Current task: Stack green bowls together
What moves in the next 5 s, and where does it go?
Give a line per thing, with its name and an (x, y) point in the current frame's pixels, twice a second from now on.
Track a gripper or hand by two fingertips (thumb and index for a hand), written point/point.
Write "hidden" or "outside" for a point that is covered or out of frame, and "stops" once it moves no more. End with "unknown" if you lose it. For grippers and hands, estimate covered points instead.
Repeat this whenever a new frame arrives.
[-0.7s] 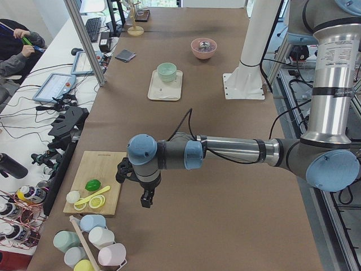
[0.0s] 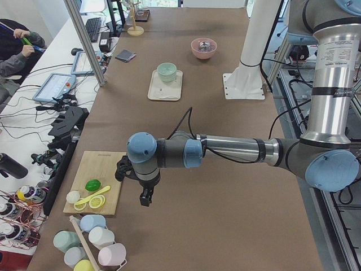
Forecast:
metal rod with green handle: (12, 30) (12, 28) (12, 26) (13, 24) (15, 21) (17, 17) (18, 16) (19, 15) (23, 14) (26, 14) (25, 16)
human hand on the left: (31, 46)/(34, 49) (31, 45)/(34, 48) (31, 45)/(33, 48) (28, 43)/(31, 45) (23, 40)/(28, 42) (19, 37)/(24, 38) (15, 35)/(21, 36) (12, 34)/(17, 35) stops
human hand on the right: (17, 31)/(14, 36) (17, 29)/(14, 33) (16, 27)/(14, 30) (16, 26)/(13, 29) (16, 26)/(13, 29) (16, 26)/(13, 29) (15, 25)/(11, 29) stops
robot's left gripper: (149, 201)/(156, 180) (145, 202)/(154, 181) (141, 203)/(151, 183) (140, 202)/(150, 182) (145, 200)/(153, 180) (146, 201)/(154, 181) stops

